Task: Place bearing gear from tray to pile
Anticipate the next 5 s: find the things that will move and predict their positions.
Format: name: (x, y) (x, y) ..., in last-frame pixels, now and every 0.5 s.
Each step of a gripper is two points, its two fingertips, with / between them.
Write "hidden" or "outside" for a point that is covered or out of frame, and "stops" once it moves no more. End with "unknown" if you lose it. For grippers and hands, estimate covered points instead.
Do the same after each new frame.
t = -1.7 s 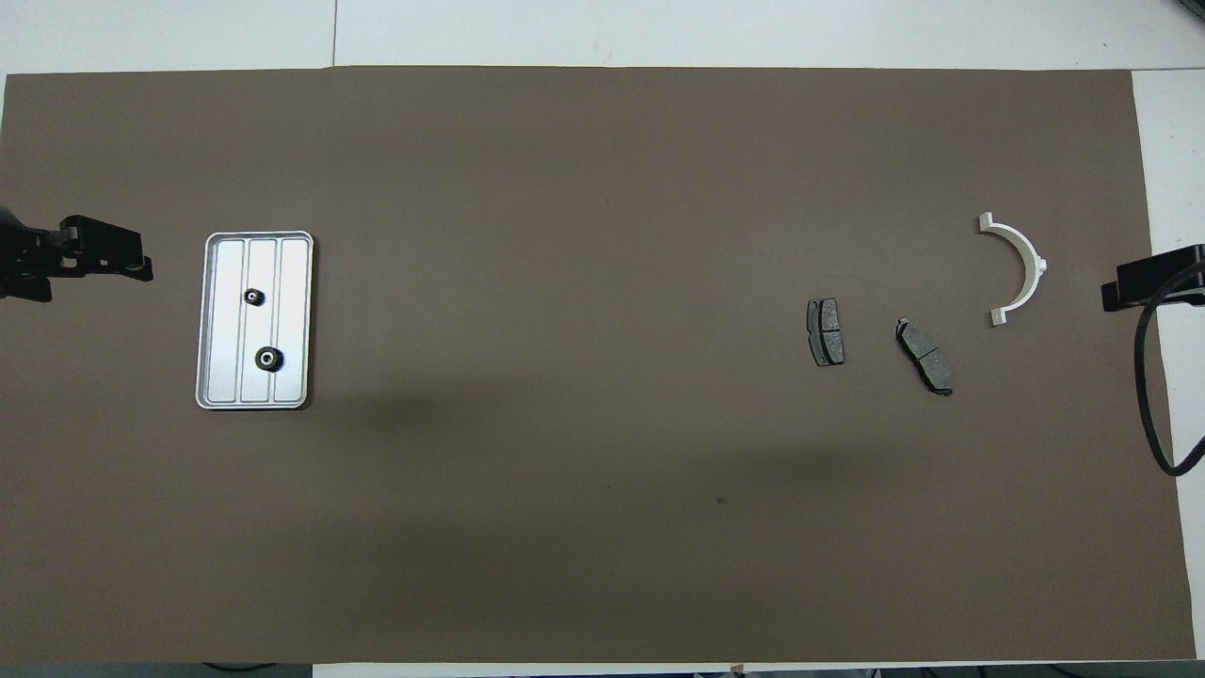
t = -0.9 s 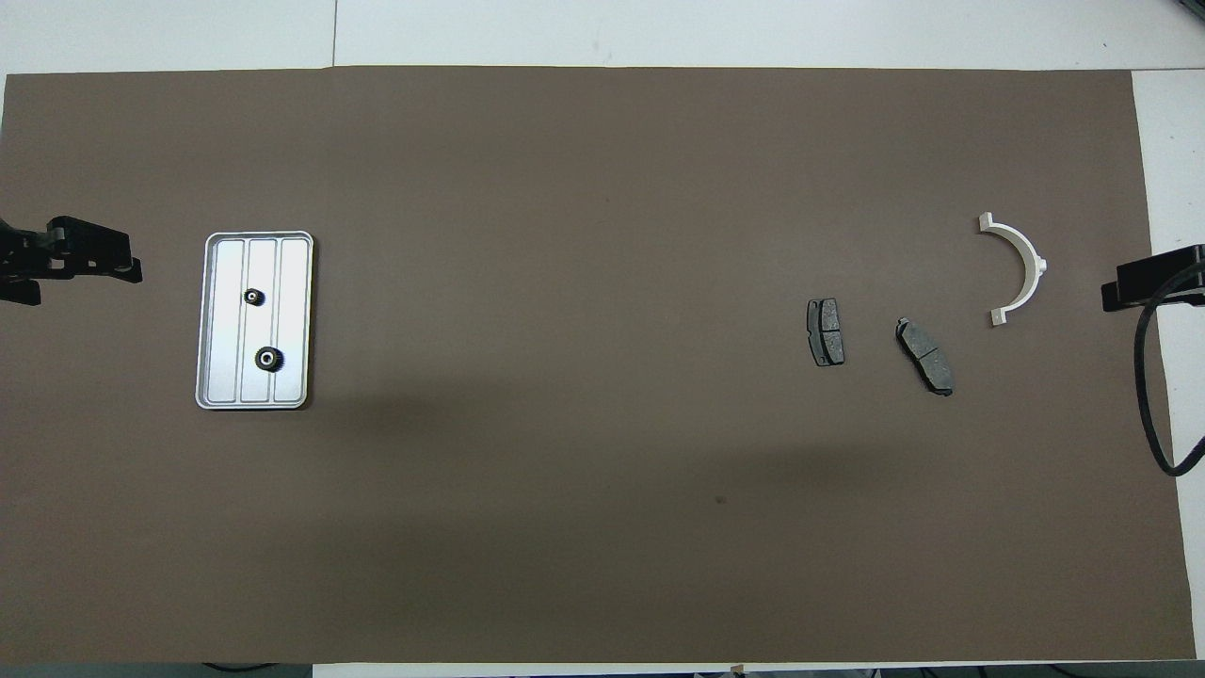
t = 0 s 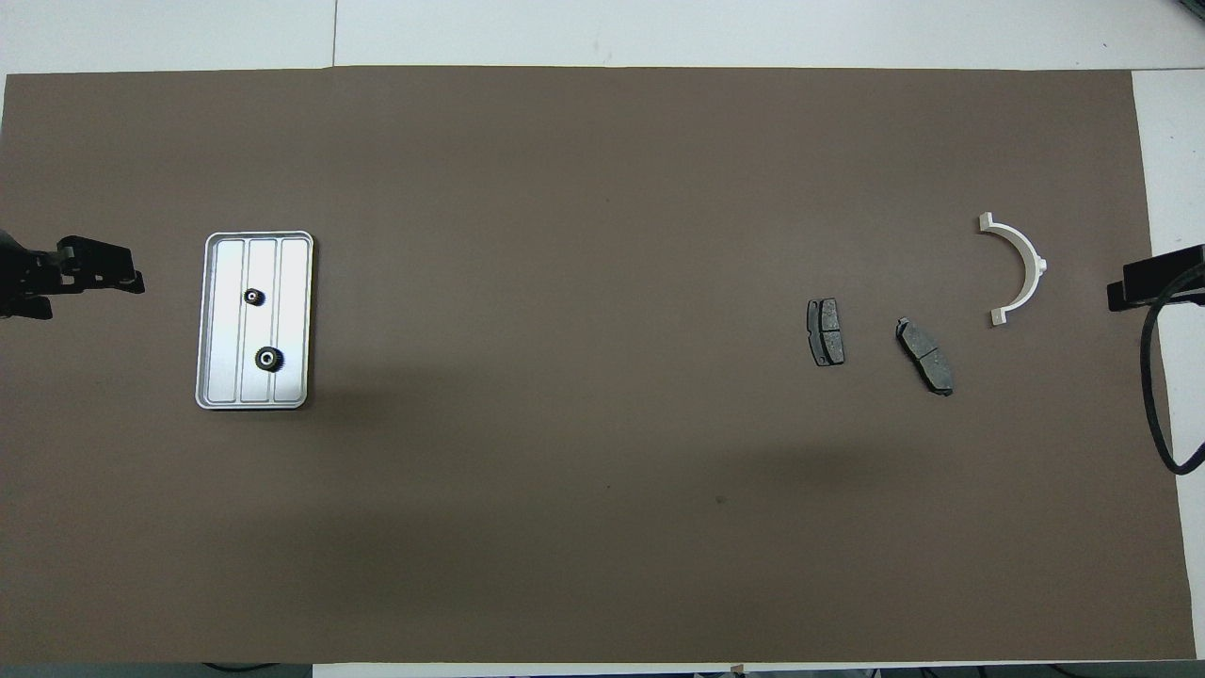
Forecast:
large black bearing gear: (269, 358) (269, 358) (269, 358) (269, 358) (269, 358) (269, 358) (269, 358) (267, 352) (314, 305) hidden hidden
robot's left gripper: (131, 282)/(44, 307) (206, 312)/(147, 329) (269, 329)/(224, 342) (273, 334)/(232, 346) (280, 341)/(240, 352) (282, 345)/(242, 357) (281, 348)/(247, 357) (276, 344)/(252, 351) (318, 295)/(294, 307) (475, 299)/(454, 314) (516, 292)/(497, 306)
robot's right gripper: outside/(1118, 297) outside/(1121, 300) outside/(1117, 300) outside/(1119, 300) outside/(1119, 300) outside/(1121, 300) outside/(1121, 300) outside/(1119, 300) outside/(1119, 300) outside/(1121, 280) (1200, 198)/(1090, 200)

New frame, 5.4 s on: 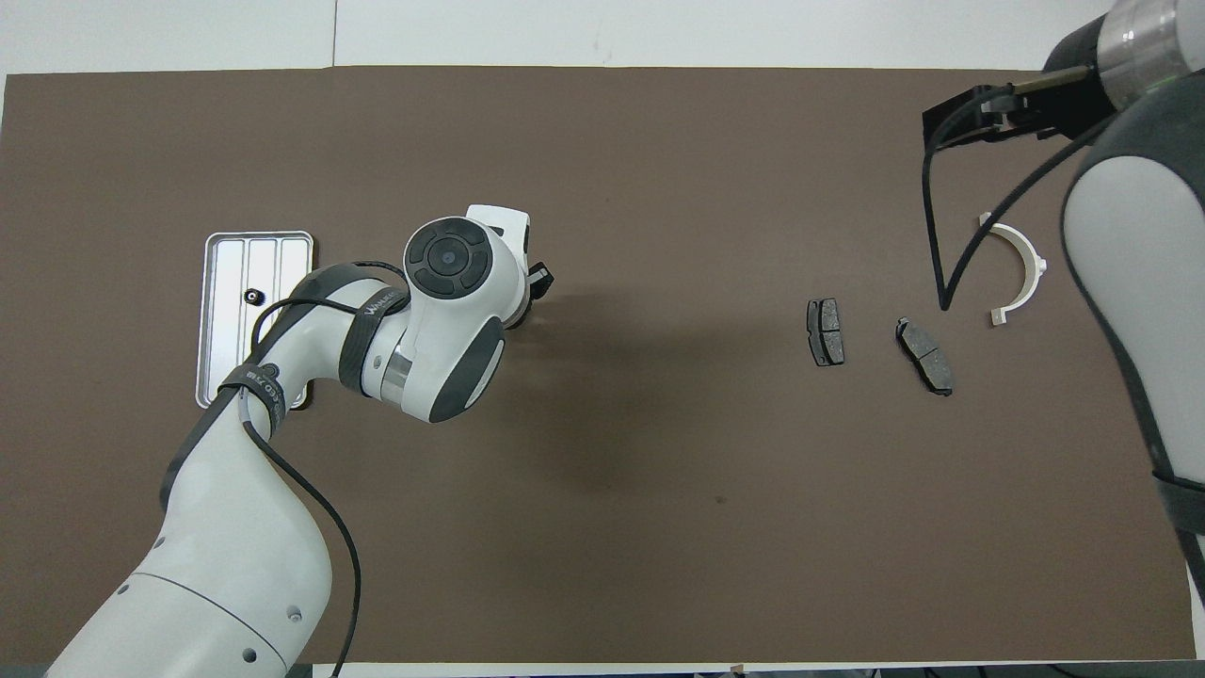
robot's left gripper: (520, 301)/(501, 315) (513, 290)/(461, 326) (372, 255)/(308, 291) (256, 260)/(191, 285) (253, 282)/(206, 300) (264, 292)/(225, 307) (262, 294)/(230, 306) (265, 289)/(232, 301) (263, 287)/(236, 298) stops
robot's right gripper: (1039, 126)/(933, 140) (856, 134)/(763, 163) (732, 201)/(640, 236) (644, 265)/(563, 293) (596, 287)/(525, 313) (568, 260)/(501, 280) (540, 261)/(471, 268) (536, 278)/(466, 281) (539, 300)/(473, 302) (546, 315)/(488, 316) (522, 319)/(495, 319)

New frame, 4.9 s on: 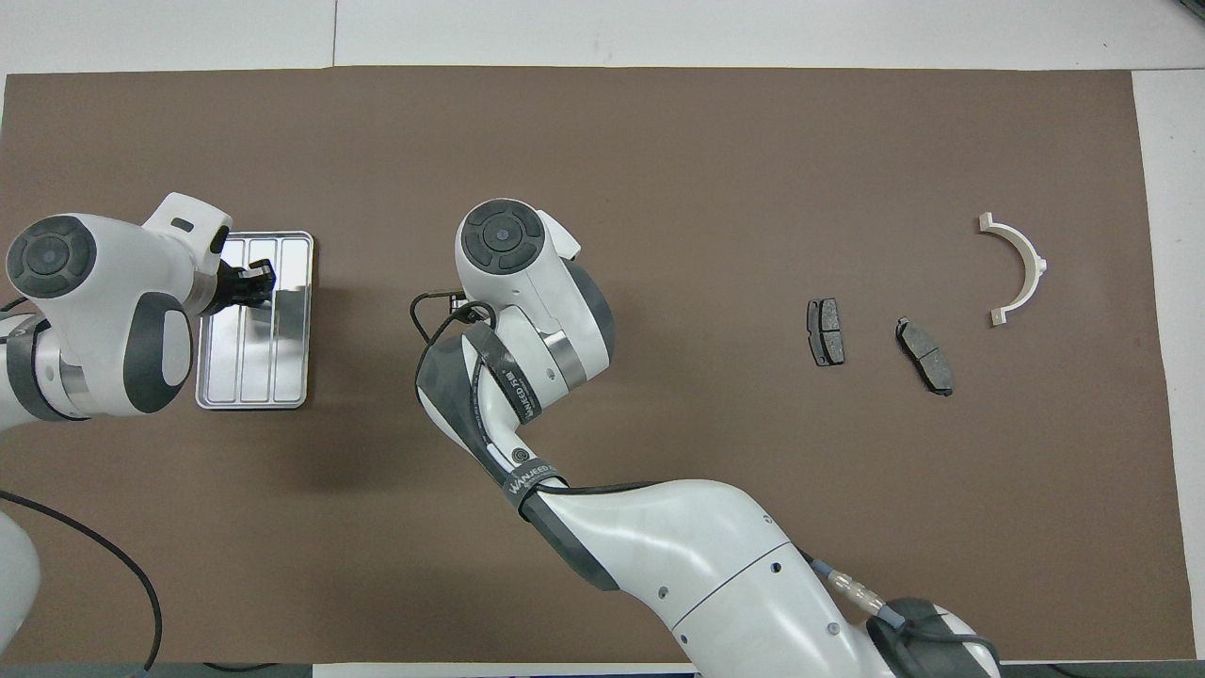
small black bearing gear: (254, 296) (249, 287) (319, 284) (388, 294) hidden hidden hidden hidden hidden (578, 343) (578, 343)
robot's left gripper: (259, 287)/(243, 293) (254, 280)/(238, 287) (331, 275)/(316, 285) (465, 290)/(452, 303) (577, 320)/(566, 333) (595, 316)/(583, 328) (586, 319)/(575, 331) (580, 332)/(568, 343) (583, 327)/(558, 350) (535, 281)/(488, 330) (336, 256)/(267, 310)
robot's right gripper: (522, 319)/(495, 319) (525, 315)/(498, 316) (561, 274)/(534, 272) (606, 222)/(576, 216) (758, 165)/(725, 158) (1000, 195)/(963, 192) (1066, 235)/(1032, 232) (1036, 260)/(1004, 258) (1019, 270)/(990, 269) (991, 259)/(963, 258) (959, 251)/(933, 252)

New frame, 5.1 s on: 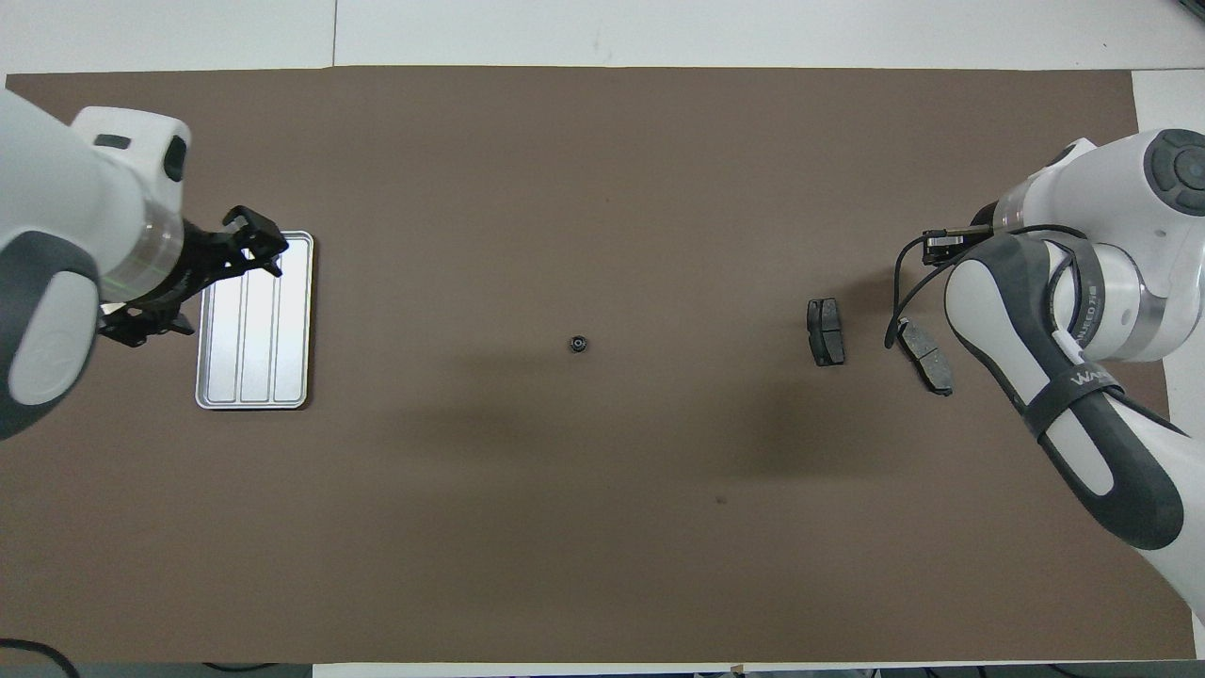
robot's left gripper: (274, 266)/(196, 320) (110, 346)/(4, 399) (79, 357)/outside (93, 316)/outside (124, 287)/(28, 319) (117, 289)/(19, 321) (122, 270)/(27, 302) (134, 267)/(39, 297) stops
robot's right gripper: (955, 255)/(929, 255) (944, 250)/(919, 251) (943, 253)/(919, 254) (955, 251)/(908, 254) (904, 235)/(865, 237) (810, 197)/(762, 200) (638, 234)/(591, 242) (590, 267)/(547, 273) (603, 291)/(563, 295) (587, 315)/(551, 319) (599, 330)/(564, 333)

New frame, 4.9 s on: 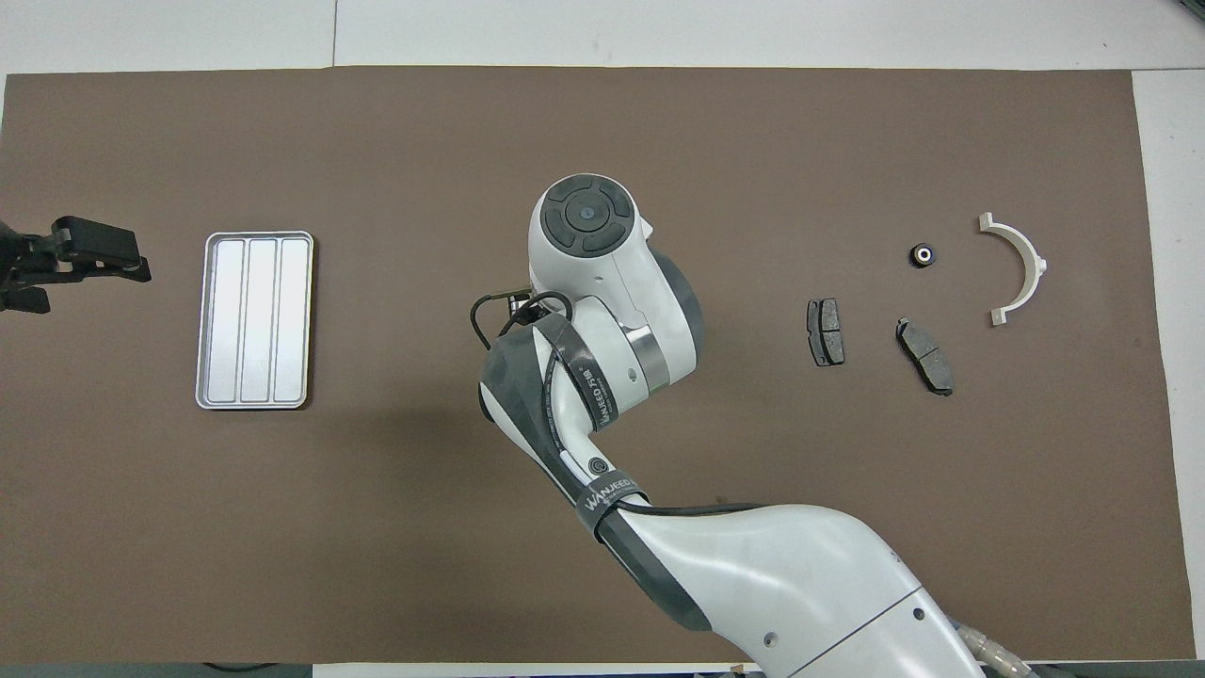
robot's right gripper: (593, 324)/(559, 327) (603, 336)/(568, 339) (590, 335)/(556, 339) (593, 336)/(558, 339) (592, 339)/(559, 342) (588, 338)/(561, 341) (584, 338)/(568, 340) (594, 324)/(578, 325) (610, 269)/(592, 269) (750, 195)/(729, 193) (960, 180)/(937, 181)

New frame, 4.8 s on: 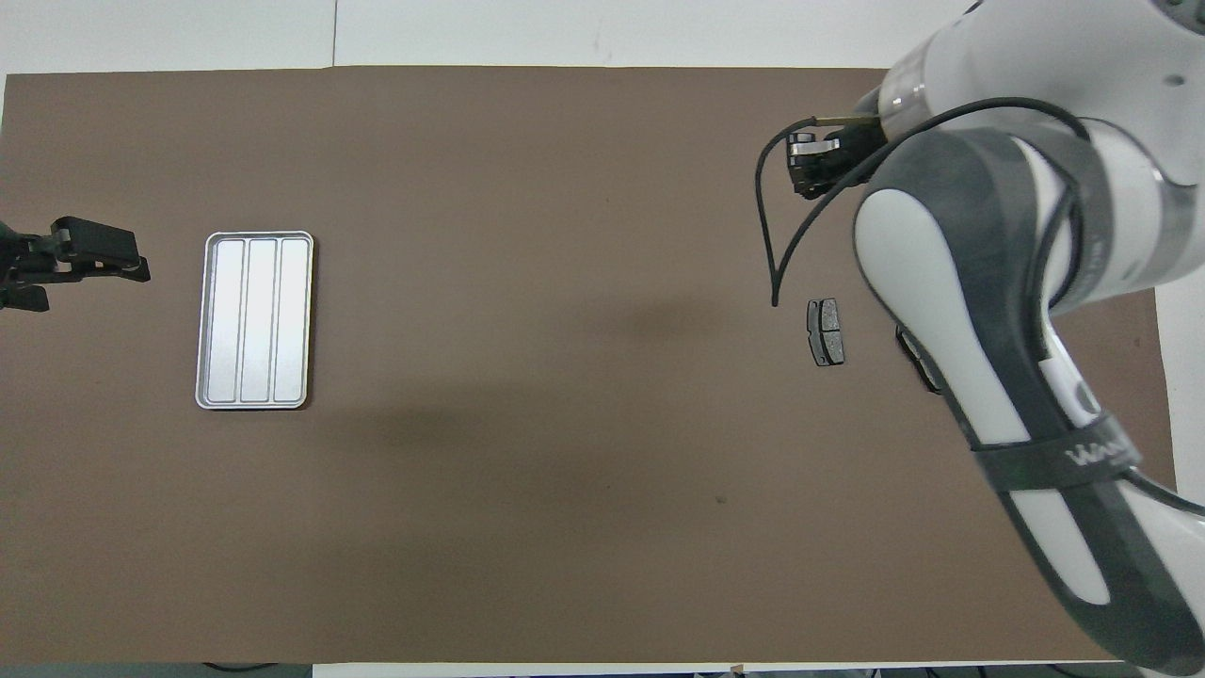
robot's right gripper: (892, 180)/(870, 180) (1016, 194)/(993, 195) (968, 199)/(948, 200) (918, 221)/(900, 221) (902, 239)/(885, 239) (887, 247)/(871, 248) (878, 248)/(862, 249) (879, 250)/(859, 250) (902, 240)/(853, 243) (1090, 215)/(993, 226) outside/(1115, 317)

